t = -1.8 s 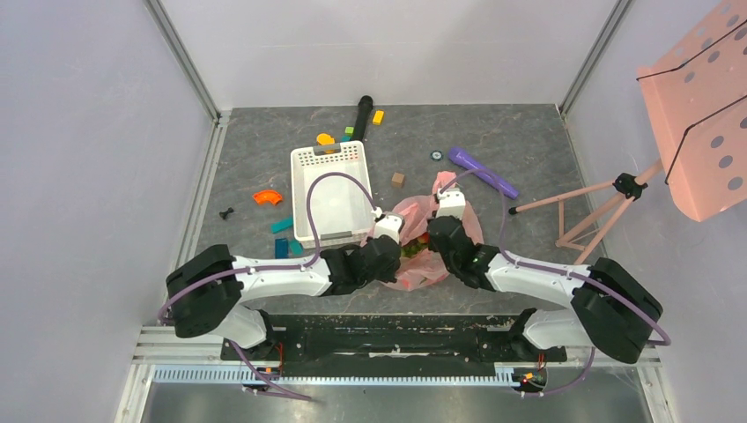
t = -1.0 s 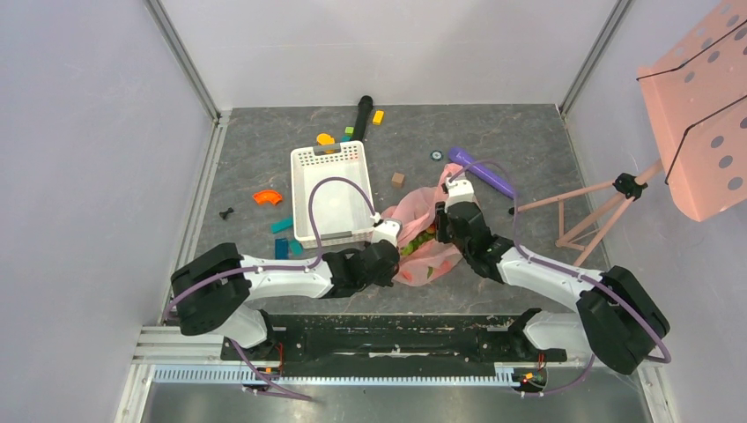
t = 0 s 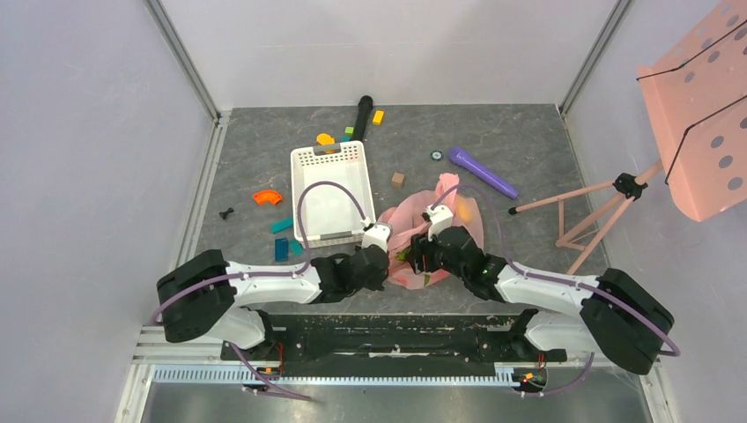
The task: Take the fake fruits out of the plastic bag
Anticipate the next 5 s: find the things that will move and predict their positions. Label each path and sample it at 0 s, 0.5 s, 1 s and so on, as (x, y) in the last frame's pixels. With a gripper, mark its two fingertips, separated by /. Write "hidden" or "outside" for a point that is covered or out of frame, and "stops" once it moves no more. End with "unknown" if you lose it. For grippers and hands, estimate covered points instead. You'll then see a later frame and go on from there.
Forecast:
green fake fruit: (406, 251) (404, 250) (401, 249) (401, 246) (403, 240) (409, 232) (394, 191) (343, 199) (345, 216) (353, 221) (355, 223)
robot's left gripper: (383, 271)/(383, 271) (376, 274)/(376, 274) (374, 274)/(374, 274) (374, 275)/(374, 275) (373, 273)/(373, 273) (371, 260)/(371, 260) (346, 240)/(357, 243) (300, 238)/(332, 243) (290, 238)/(326, 243) (288, 239)/(323, 244) (295, 238)/(330, 244)
robot's right gripper: (406, 255)/(423, 247) (394, 251)/(418, 240) (382, 249)/(408, 237) (385, 249)/(403, 241) (400, 246)/(420, 237) (407, 241)/(426, 230) (390, 194)/(412, 181) (340, 205)/(359, 193) (337, 227)/(353, 215) (331, 227)/(354, 210) (360, 192)/(390, 174)

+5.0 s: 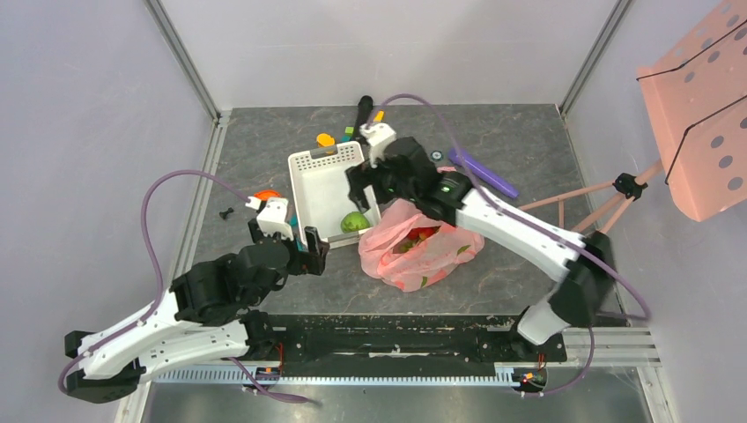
robot's left gripper: (293, 238)/(328, 243) (321, 238)/(356, 245) (327, 238)/(361, 245) (326, 238)/(360, 245) (319, 234)/(353, 239) (317, 236)/(350, 240) (314, 235)/(347, 239) (315, 236)/(347, 240) (340, 240)/(369, 248) (371, 254)/(395, 266) (381, 254)/(381, 254)
robot's right gripper: (352, 193)/(381, 175) (418, 236)/(443, 220) (413, 246)/(425, 232) (399, 257)/(407, 245) (386, 240)/(400, 216) (390, 234)/(403, 209) (391, 229)/(401, 211) (397, 229)/(411, 209) (410, 254)/(426, 237) (398, 254)/(415, 240) (399, 262)/(415, 247)

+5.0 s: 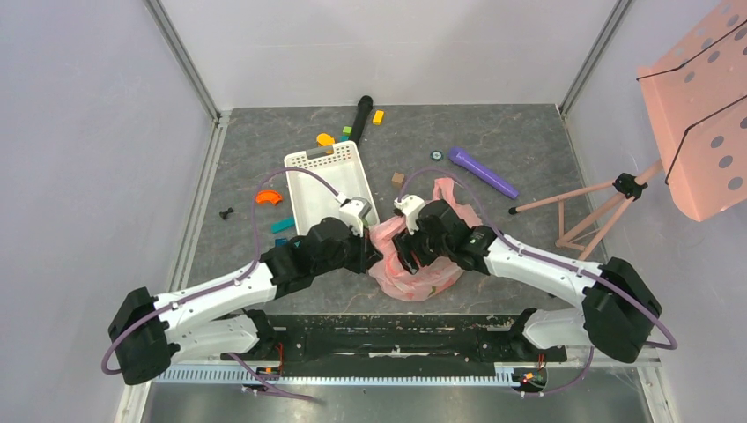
pink plastic bag: (425, 248) (424, 249) (422, 251) (419, 254) (418, 256) (416, 256) (416, 255) (414, 255) (409, 259) (401, 263) (400, 264)
pink fake peach: hidden hidden hidden hidden (398, 264) (398, 262) (399, 256) (395, 230) (362, 196) (323, 192) (334, 194)
orange fake fruit: hidden hidden hidden (456, 221) (454, 221) (450, 220) (448, 220) hidden hidden (440, 227) (440, 227)
robot's left gripper: (381, 254)/(381, 254) (375, 251)/(375, 251) (375, 263)/(375, 263) (359, 271)/(359, 271) (357, 272)/(357, 272) (357, 274)/(357, 274) (357, 274)/(357, 274) (356, 276)/(356, 276) (349, 279)/(349, 279) (341, 283)/(341, 283) (339, 284)/(339, 284)
robot's right gripper: (399, 262)/(415, 247) (404, 258)/(420, 242) (407, 273)/(423, 259) (402, 279)/(424, 259) (400, 277)/(423, 260) (388, 272)/(410, 256) (394, 265)/(409, 254) (398, 239)/(413, 226) (355, 200)/(371, 187) (321, 196)/(336, 184) (324, 201)/(345, 184)

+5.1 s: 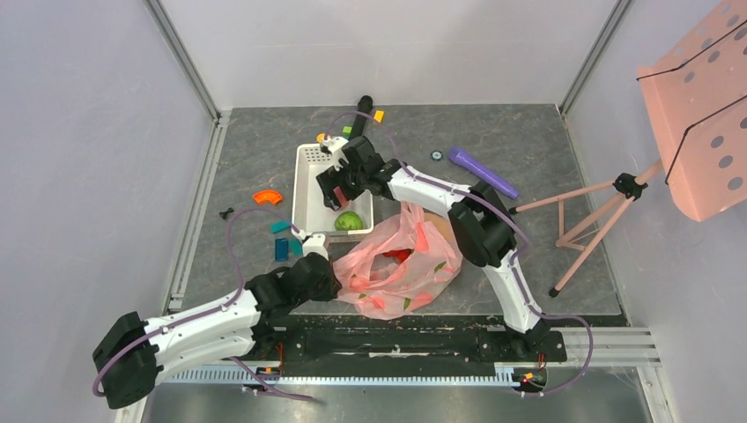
robot's left gripper: (339, 284)/(339, 284) (340, 279)/(340, 279) (331, 261)/(355, 262) (359, 242)/(362, 243) (379, 271)/(379, 271) (379, 275)/(379, 275) (380, 277)/(380, 277) (383, 280)/(383, 280) (385, 279)/(385, 279) stops
robot's right gripper: (327, 202)/(349, 185) (364, 191)/(391, 170) (417, 247)/(445, 228) (426, 246)/(449, 229) (398, 260)/(405, 253) (401, 263)/(406, 260) (420, 270)/(425, 267) (431, 284)/(438, 281) (405, 265)/(413, 261) (411, 265)/(420, 263) (419, 254)/(441, 252)

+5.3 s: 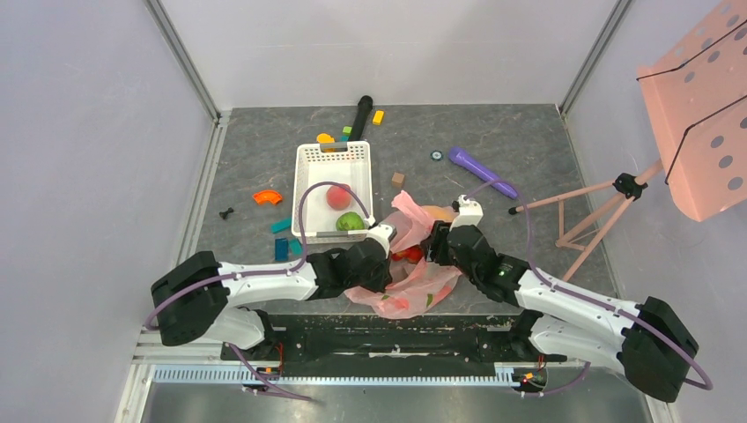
robot's left gripper: (391, 279)/(391, 279) (394, 276)/(394, 276) (395, 275)/(395, 275) (397, 276)/(397, 276) (399, 277)/(399, 277) (404, 277)/(404, 277) (401, 273)/(401, 273) (402, 262)/(402, 262) (401, 261)/(401, 261) (400, 260)/(400, 260) (392, 266)/(392, 266)
robot's right gripper: (423, 242)/(439, 242) (406, 255)/(416, 252) (411, 250)/(421, 248) (426, 250)/(444, 249) (425, 242)/(444, 243) (430, 238)/(443, 240) (431, 232)/(431, 232) (422, 225)/(422, 224) (425, 240)/(435, 234) (411, 257)/(415, 253) (409, 247)/(413, 245)

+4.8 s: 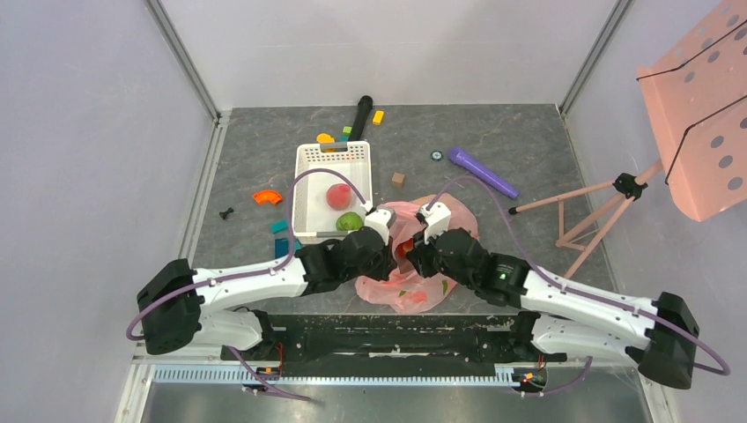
robot's right gripper: (406, 253)/(411, 250) (418, 233)/(423, 232) (438, 232)/(450, 232) (437, 236)/(461, 238) (436, 238)/(444, 239) (421, 257)/(421, 257) (418, 243)/(418, 243) (412, 239)/(424, 231) (417, 264)/(431, 250) (412, 278)/(425, 263) (414, 265)/(415, 264)

